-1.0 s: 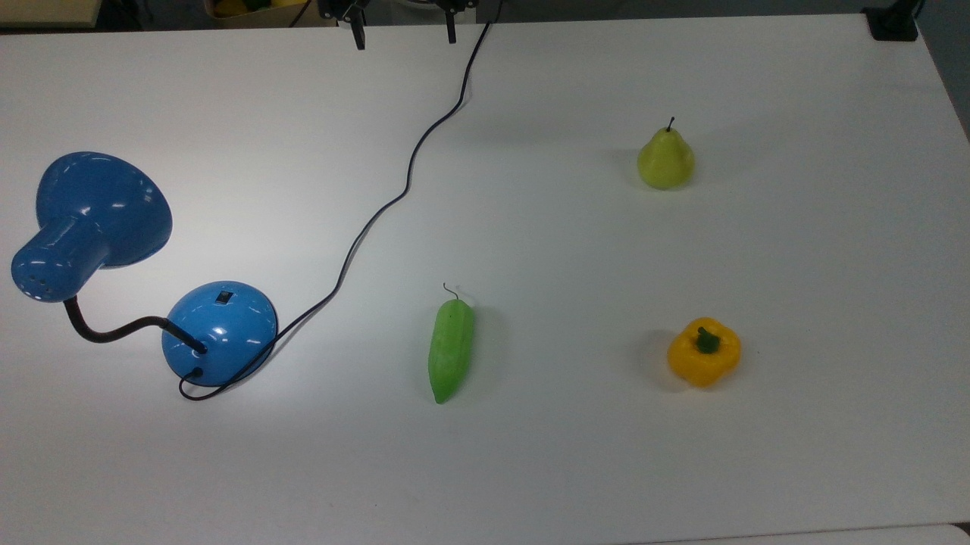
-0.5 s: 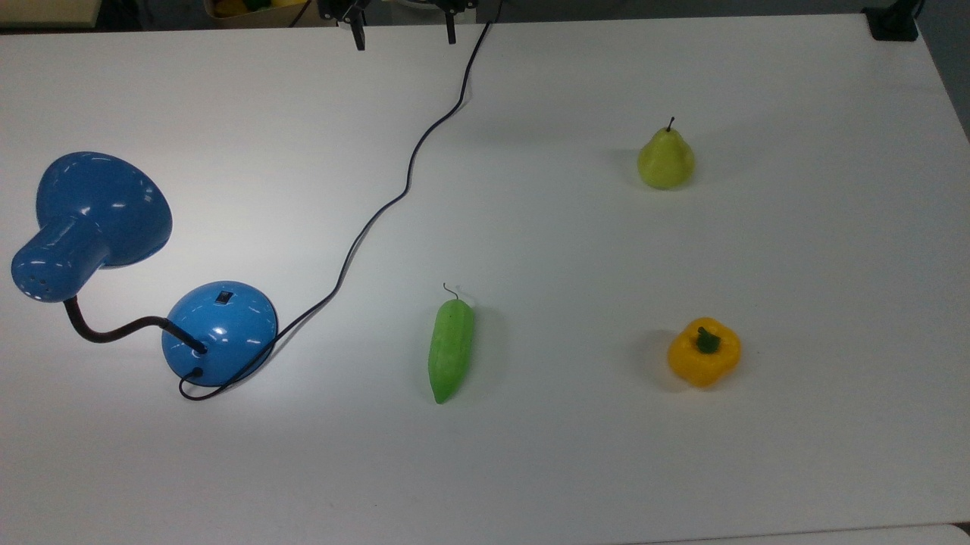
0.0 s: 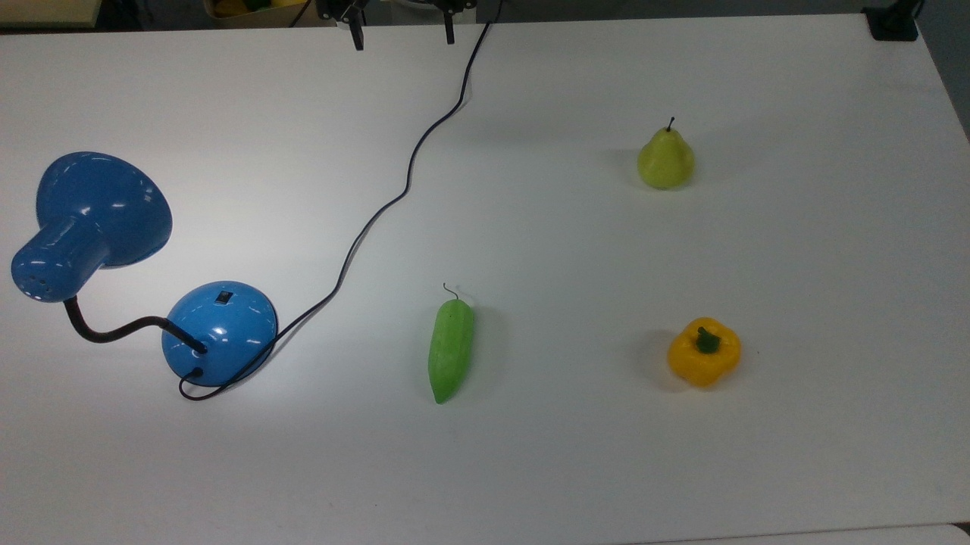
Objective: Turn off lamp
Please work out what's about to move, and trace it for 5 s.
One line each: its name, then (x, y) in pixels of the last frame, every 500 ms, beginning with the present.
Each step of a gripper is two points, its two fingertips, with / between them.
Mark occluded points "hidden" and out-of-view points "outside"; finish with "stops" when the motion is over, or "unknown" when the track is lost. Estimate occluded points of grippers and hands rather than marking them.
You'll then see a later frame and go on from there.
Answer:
gripper: (359, 48)/(450, 42) (368, 52)/(442, 47) (387, 55)/(425, 53) (400, 56)/(411, 56) (402, 56)/(409, 56) (398, 59)/(406, 59) (374, 69)/(382, 69) (342, 114)/(350, 114) (291, 170)/(298, 170) (238, 228)/(246, 228) (210, 268)/(217, 269)

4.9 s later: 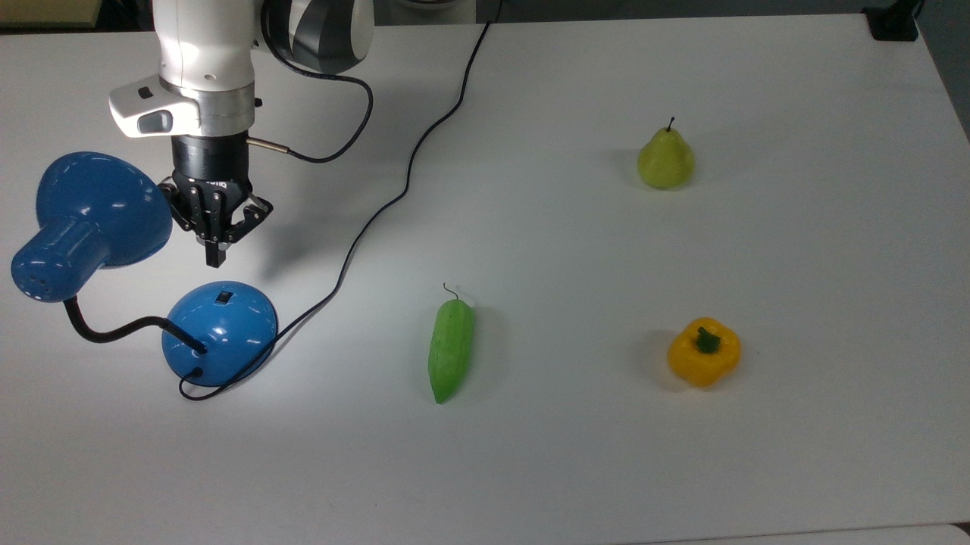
gripper: (209, 265)/(217, 266) (214, 283)/(222, 285) (216, 296)/(224, 297) (212, 299)/(219, 301) (212, 300)/(219, 301) (210, 296)/(218, 298) (221, 264)/(229, 265) (258, 188)/(279, 192) (279, 79)/(347, 85) (335, 37)/(421, 43) (380, 49)/(468, 49)

